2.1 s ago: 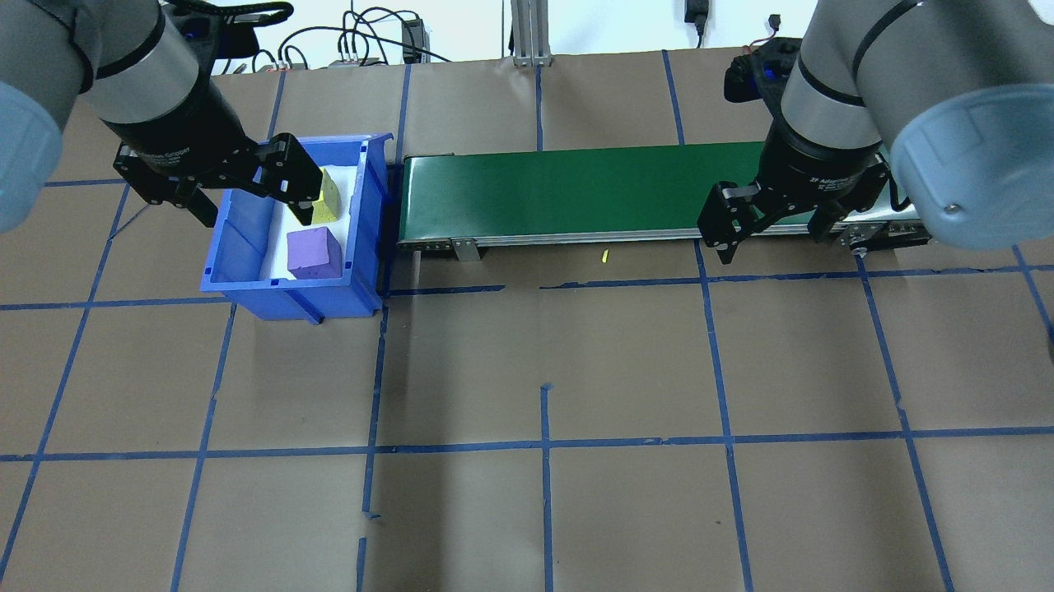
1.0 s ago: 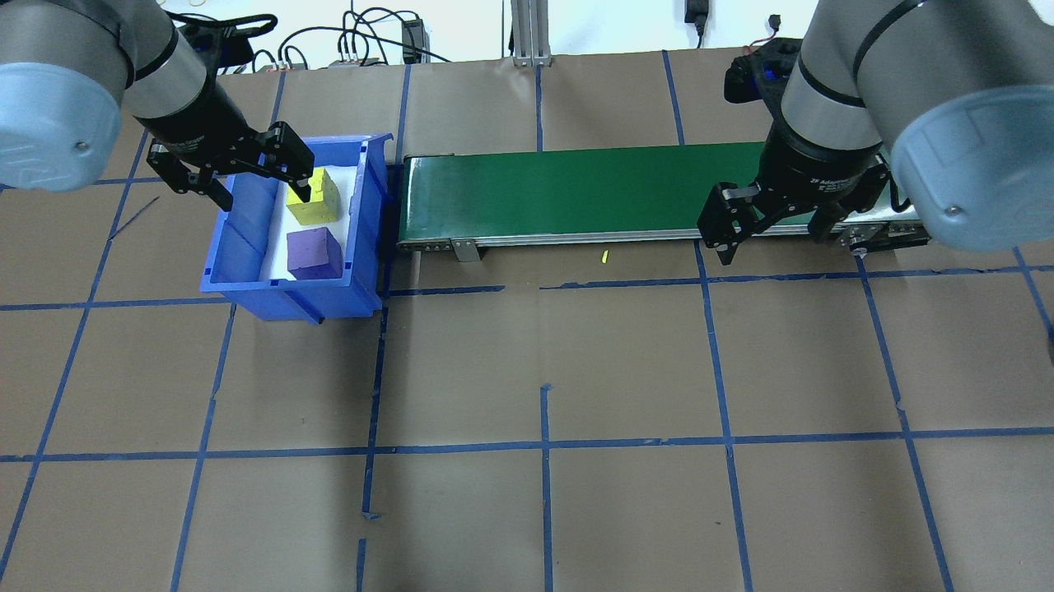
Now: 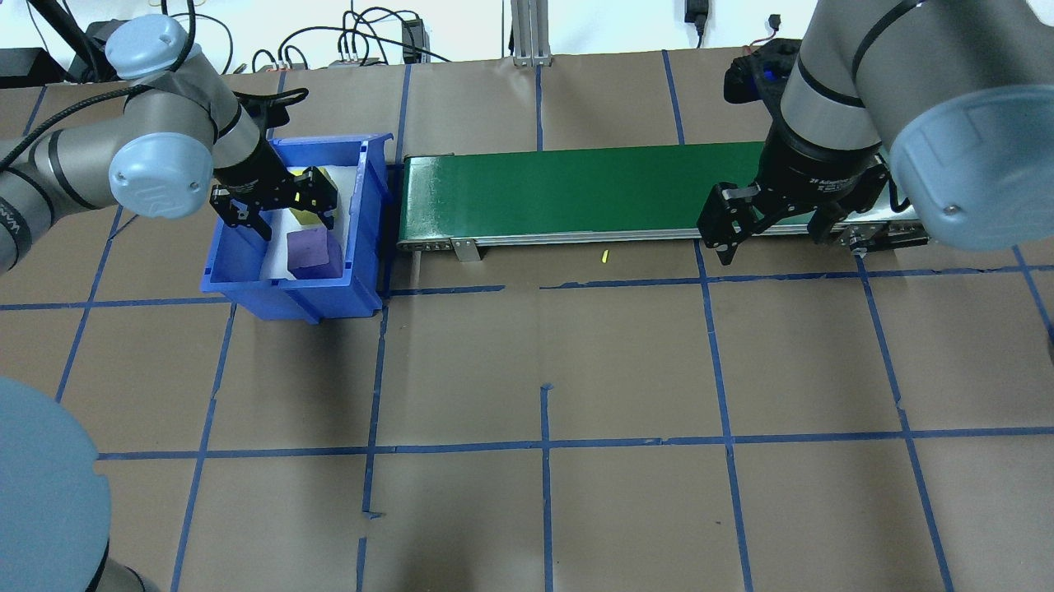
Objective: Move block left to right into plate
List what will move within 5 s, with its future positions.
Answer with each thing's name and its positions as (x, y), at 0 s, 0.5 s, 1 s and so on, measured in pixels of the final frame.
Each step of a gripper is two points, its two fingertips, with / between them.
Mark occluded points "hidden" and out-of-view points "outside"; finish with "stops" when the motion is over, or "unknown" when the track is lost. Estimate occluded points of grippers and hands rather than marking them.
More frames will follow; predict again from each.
purple block: (315, 253) (312, 253) (300, 225) (328, 182) (401, 167) (442, 177) (461, 181) (482, 181) (504, 179) (524, 179) (545, 178)
robot's left gripper: (273, 235)/(330, 225) (304, 252)/(327, 249) (289, 224)/(313, 219) (303, 163)/(330, 159) (397, 161)/(422, 159) (416, 165)/(472, 163) (413, 159)/(472, 156) (338, 135)/(400, 129) (287, 166)/(344, 156) (292, 191)/(336, 183) (308, 200)/(332, 196)
robot's right gripper: (725, 257)/(811, 238) (725, 257)/(811, 238) (725, 257)/(811, 238) (726, 256)/(812, 236) (725, 255)/(810, 236) (722, 249)/(805, 229) (673, 198)/(743, 188) (620, 174)/(678, 174) (607, 169)/(660, 169) stops

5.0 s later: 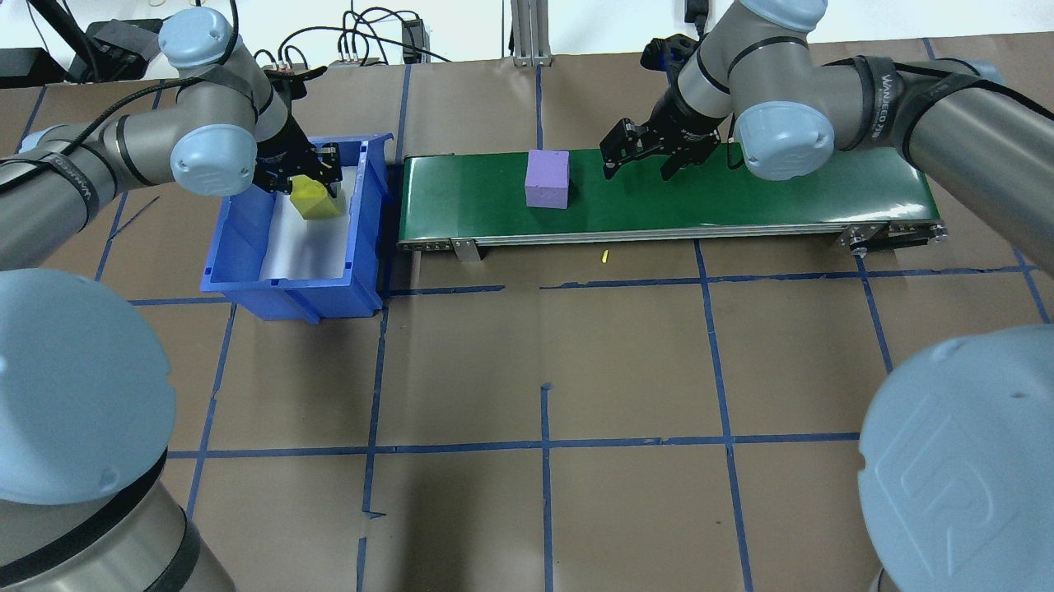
purple block: (547, 178) (567, 178) (588, 176) (610, 176) (631, 176) (654, 173) (720, 154) (904, 146) hidden hidden hidden
yellow block: (313, 192) (304, 158) (354, 146) (402, 153) (428, 161) (434, 172) (436, 187) (447, 195) (467, 192) (488, 191) (509, 190)
robot's left gripper: (307, 197)/(330, 193) (288, 159)/(314, 154) (344, 143)/(373, 140) (400, 155)/(428, 153) (419, 161)/(446, 160) (424, 173)/(450, 172) (414, 184)/(465, 182) (410, 193)/(468, 192) (367, 171)/(435, 169) (267, 193)/(350, 187) (217, 218)/(310, 214)
robot's right gripper: (608, 173)/(661, 176) (607, 166)/(662, 178) (607, 166)/(662, 179) (607, 167)/(662, 180) (607, 168)/(661, 181) (626, 180)/(652, 184) (693, 159)/(718, 158) (882, 151)/(906, 137) outside outside outside

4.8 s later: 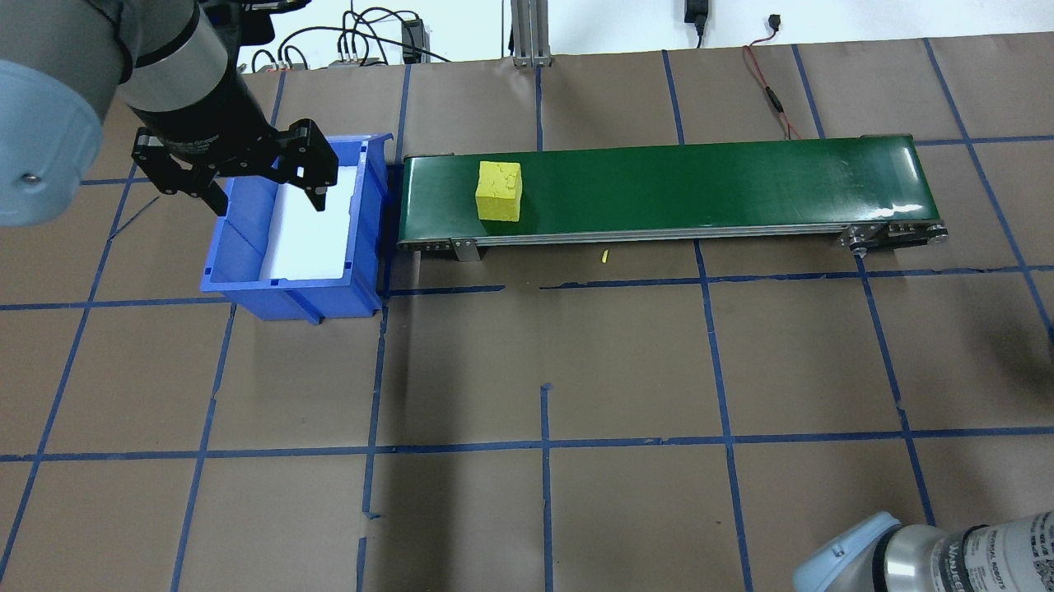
yellow block: (499, 191) (521, 189) (543, 189) (564, 187) (586, 187) (607, 186) (630, 186) (654, 184) (676, 183) (697, 183) (720, 183)
robot's left gripper: (229, 208)/(320, 204) (215, 218)/(308, 213) (205, 212)/(297, 207) (200, 204)/(291, 197) stops
robot's right gripper: outside outside (933, 197)/(993, 179) (812, 163)/(870, 155) (752, 153)/(807, 157) (733, 139)/(785, 150) (716, 147)/(766, 161) (706, 157)/(757, 171) stops

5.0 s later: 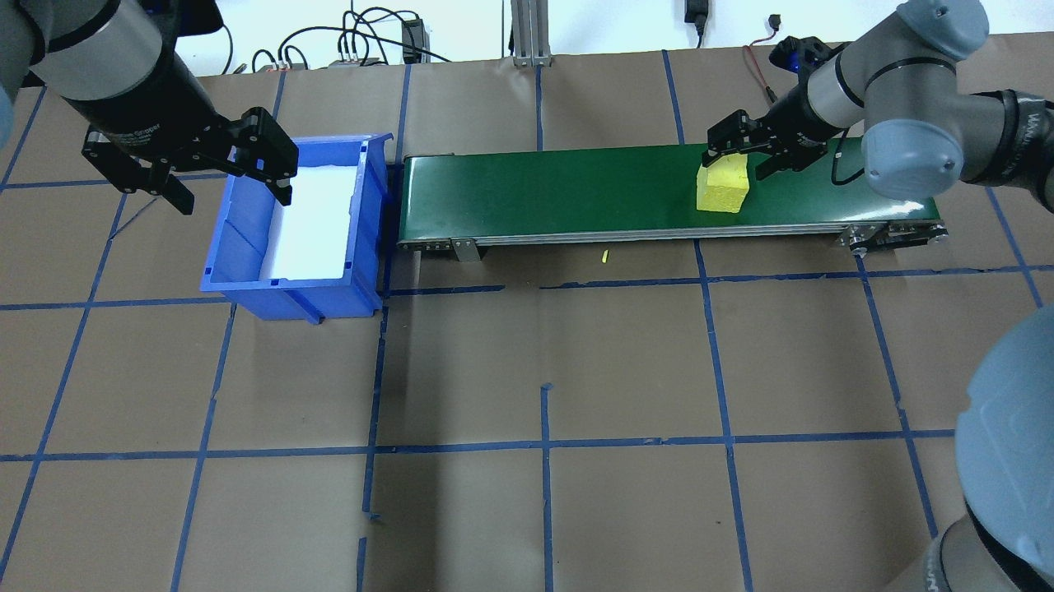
yellow block: (723, 183) (748, 181) (804, 173) (980, 194) hidden hidden hidden hidden hidden hidden hidden
robot's right gripper: (705, 162)/(755, 175) (728, 183)/(739, 185) (787, 176)/(799, 173) (955, 198)/(967, 190) outside outside outside outside outside outside (1026, 289)/outside

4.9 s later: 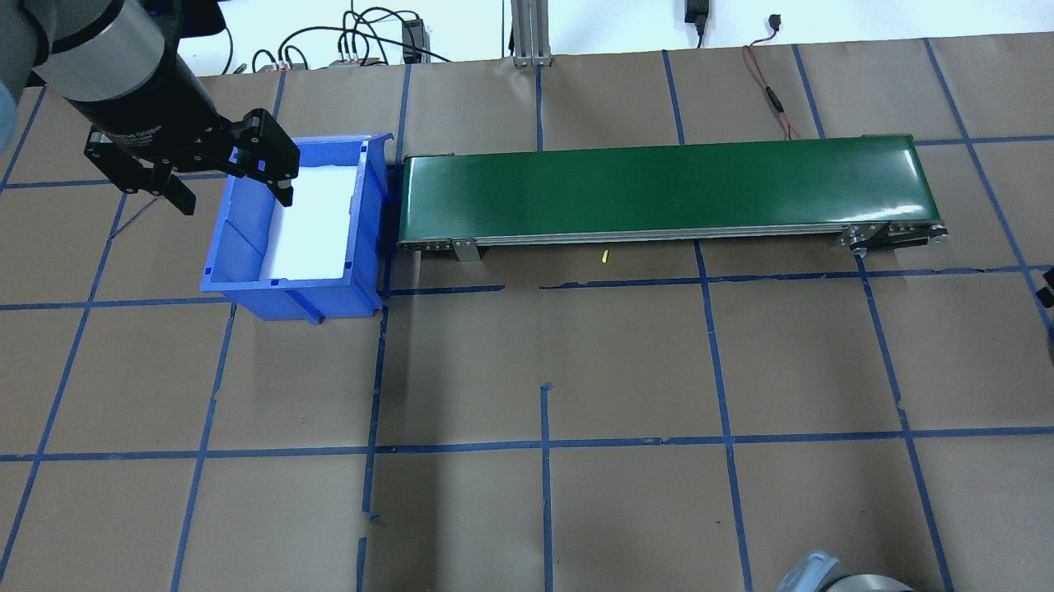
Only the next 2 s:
robot's right gripper: (1049, 302)/outside (924, 234)/(1009, 224) (807, 224)/(900, 217) (741, 246)/(831, 238) (736, 248)/(826, 239)

